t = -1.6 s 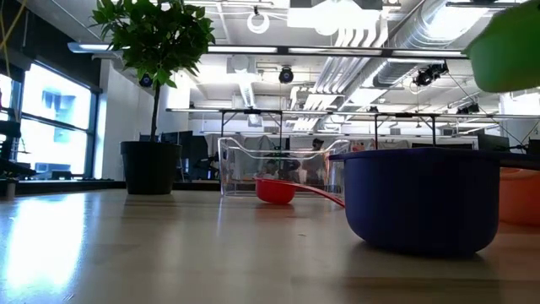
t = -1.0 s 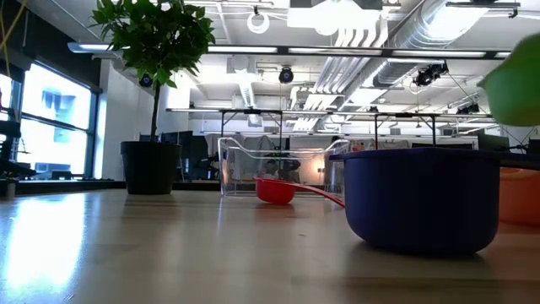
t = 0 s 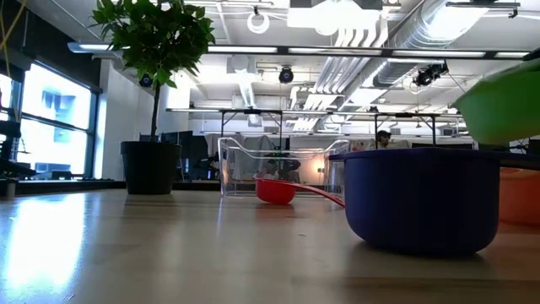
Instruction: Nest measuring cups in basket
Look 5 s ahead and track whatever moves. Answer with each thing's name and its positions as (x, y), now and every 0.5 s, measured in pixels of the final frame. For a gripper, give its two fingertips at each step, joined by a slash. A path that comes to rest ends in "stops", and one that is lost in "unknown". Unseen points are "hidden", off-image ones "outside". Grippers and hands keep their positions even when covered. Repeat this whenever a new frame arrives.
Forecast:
green measuring cup: (504, 105) (507, 121) (509, 133) (507, 142) (496, 152) (482, 155) (478, 165) (481, 180) stops
orange measuring cup: (512, 193) (512, 193) (512, 193) (511, 193) (504, 192) (488, 189) (481, 188) stops
robot's right gripper: (533, 59)/(533, 59) outside outside outside (501, 117)/(501, 117) (460, 129)/(460, 129) (456, 116)/(467, 132) (487, 96)/(500, 115) (433, 22)/(437, 38) outside outside

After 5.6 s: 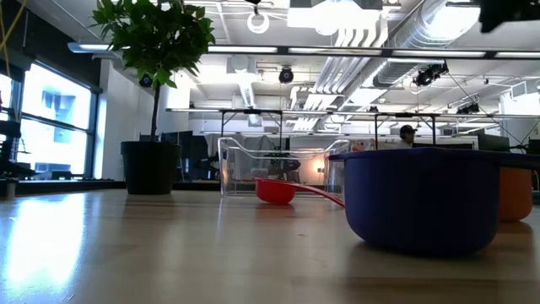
green measuring cup: (481, 180) (481, 180) (481, 180) (478, 180) (471, 180) (459, 179) stops
orange measuring cup: (481, 188) (481, 188) (481, 188) (478, 188) (469, 188) (453, 188) stops
robot's right gripper: (485, 24)/(486, 33) (538, 100)/outside outside (530, 190)/outside (474, 182)/(484, 186) (441, 172)/(449, 177) (429, 114)/(434, 122) (351, 9)/(352, 23) outside outside (324, 6)/(324, 33)

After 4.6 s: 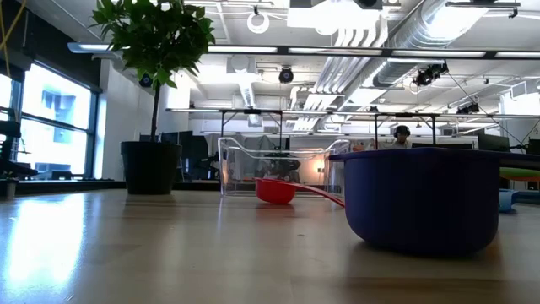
dark blue measuring cup: (425, 198) (425, 198) (425, 198) (423, 193) (417, 180) (411, 167) (425, 144) (453, 115) (459, 121) (459, 135) (459, 157)
robot's right gripper: outside (336, 29)/(334, 55) (367, 117)/(360, 132) (385, 150)/(376, 163) (389, 173)/(384, 179) (396, 175)/(396, 175) (401, 109)/(402, 109) (472, 99)/(472, 99) (471, 103)/(471, 103) (472, 120)/(472, 120) (468, 120)/(476, 120)

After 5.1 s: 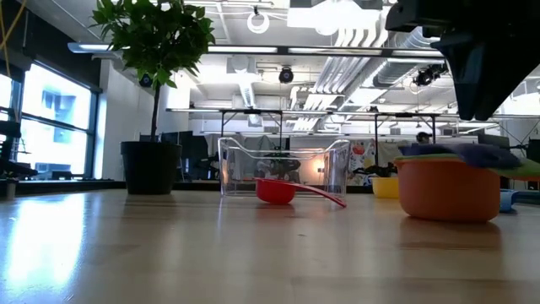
robot's right gripper: (467, 120)/(478, 120) (413, 93)/(429, 101) (371, 89)/(388, 100) (407, 141)/(425, 147) (450, 158)/(469, 162) (394, 121)/(409, 127) (357, 107)/(367, 109) (348, 112)/(352, 113) (355, 86)/(357, 88) (377, 102)/(379, 104) (386, 132)/(385, 133)

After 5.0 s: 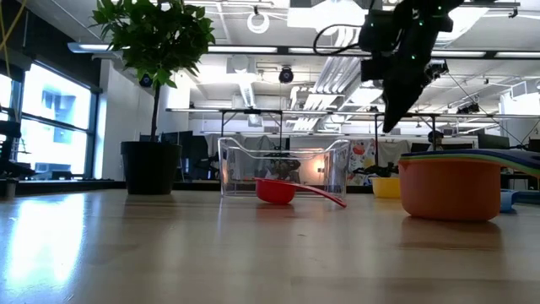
yellow measuring cup: (389, 187) (389, 187) (389, 187) (389, 187) (397, 186) (406, 155) (411, 118) (447, 93) (459, 78) (453, 93) (451, 122)
robot's right gripper: (386, 132)/(385, 133) (392, 155)/(390, 154) (395, 174)/(394, 173) (395, 189)/(394, 187) (398, 189)/(398, 189) (396, 156)/(396, 156) (394, 118)/(394, 118) (421, 96)/(421, 96) (413, 79)/(413, 79) (409, 89)/(409, 89) (412, 125)/(412, 125)

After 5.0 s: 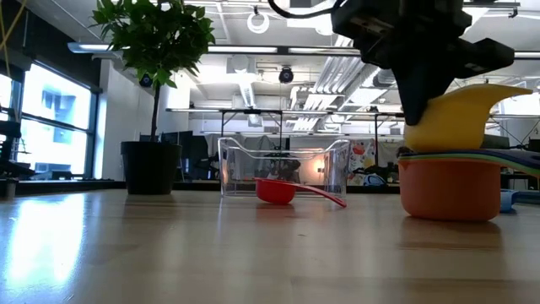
yellow measuring cup: (451, 122) (452, 137) (453, 166) stops
robot's left gripper: outside outside outside outside outside outside outside outside outside (111, 12)/(114, 4) (138, 26)/(140, 18)
robot's right gripper: (412, 125)/(412, 125) (413, 143)/(413, 143) (414, 140)/(425, 143) (353, 64)/(365, 73) (393, 109)/(409, 116) (435, 149)/(450, 151) (460, 150)/(475, 151) (388, 133)/(403, 138) (334, 52)/(343, 57) outside/(335, 2) outside

